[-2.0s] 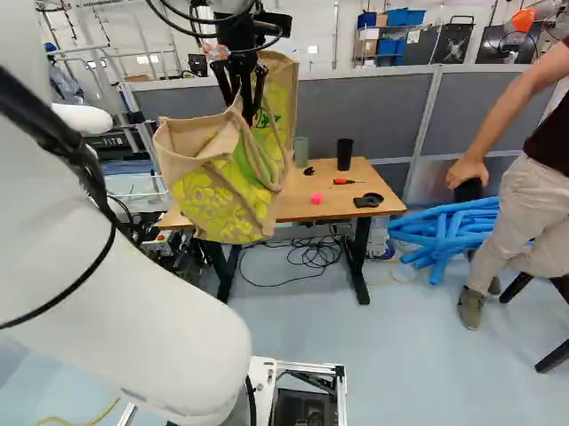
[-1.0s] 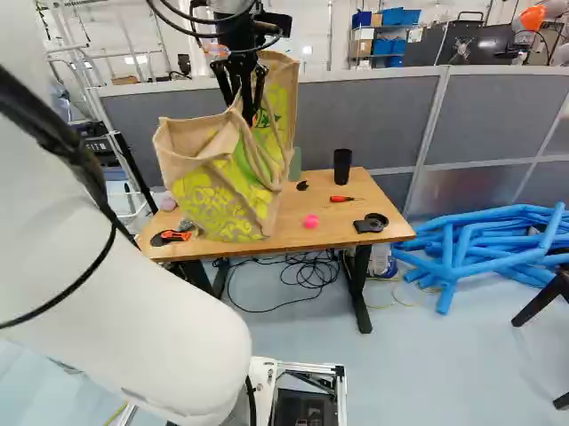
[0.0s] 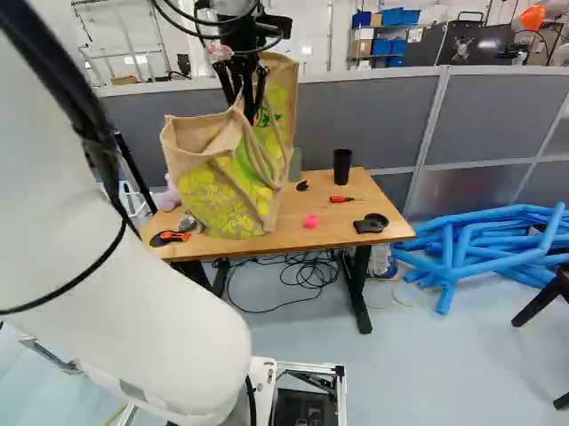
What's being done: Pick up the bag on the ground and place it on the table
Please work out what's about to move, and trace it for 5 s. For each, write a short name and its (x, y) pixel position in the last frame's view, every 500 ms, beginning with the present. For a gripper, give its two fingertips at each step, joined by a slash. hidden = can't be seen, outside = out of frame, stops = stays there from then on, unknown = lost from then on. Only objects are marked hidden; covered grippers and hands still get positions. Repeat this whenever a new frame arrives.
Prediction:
tan tote bag with yellow-green print: (235, 157) (240, 165) (248, 171) (252, 176) (253, 184) (253, 190) (249, 193) stops
black gripper with orange fingertips: (245, 126)/(252, 126) (250, 135)/(256, 135) (254, 143)/(260, 143) (257, 150)/(262, 150) (257, 158)/(262, 158) (256, 165)/(263, 165) (248, 168)/(267, 167) (235, 157)/(279, 157) (234, 150)/(276, 152) (232, 143)/(275, 145) (231, 135)/(273, 138)

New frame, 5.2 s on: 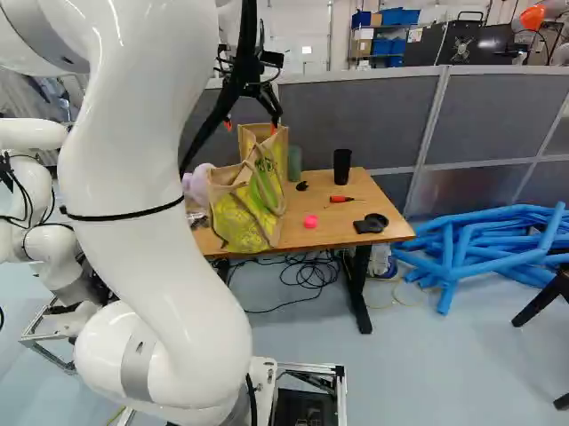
tan tote bag with yellow-green print: (249, 193) (252, 189) (255, 185) (260, 178) (264, 171) (268, 165) (272, 159) (274, 156) stops
black gripper with orange fingertips: (230, 131)/(273, 135) (230, 131)/(273, 135) (230, 131)/(273, 135) (230, 131)/(273, 135) (230, 131)/(273, 135) (230, 131)/(273, 135) (230, 131)/(273, 135) (230, 132)/(273, 135) (230, 132)/(273, 136) (232, 136)/(275, 139) (236, 141)/(278, 145)

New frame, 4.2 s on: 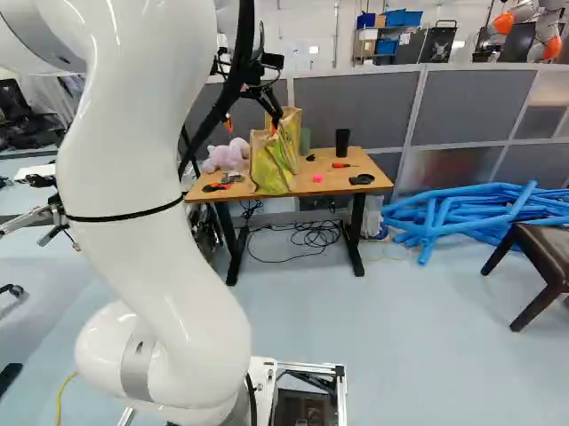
black gripper with orange fingertips: (230, 132)/(273, 136) (234, 138)/(276, 141) (238, 143)/(279, 147) (244, 150)/(284, 155) (252, 157)/(290, 166) (259, 165)/(294, 176) (261, 174)/(294, 184) (264, 183)/(294, 193) (262, 192)/(292, 200) (260, 198)/(289, 206) (259, 200)/(289, 207)

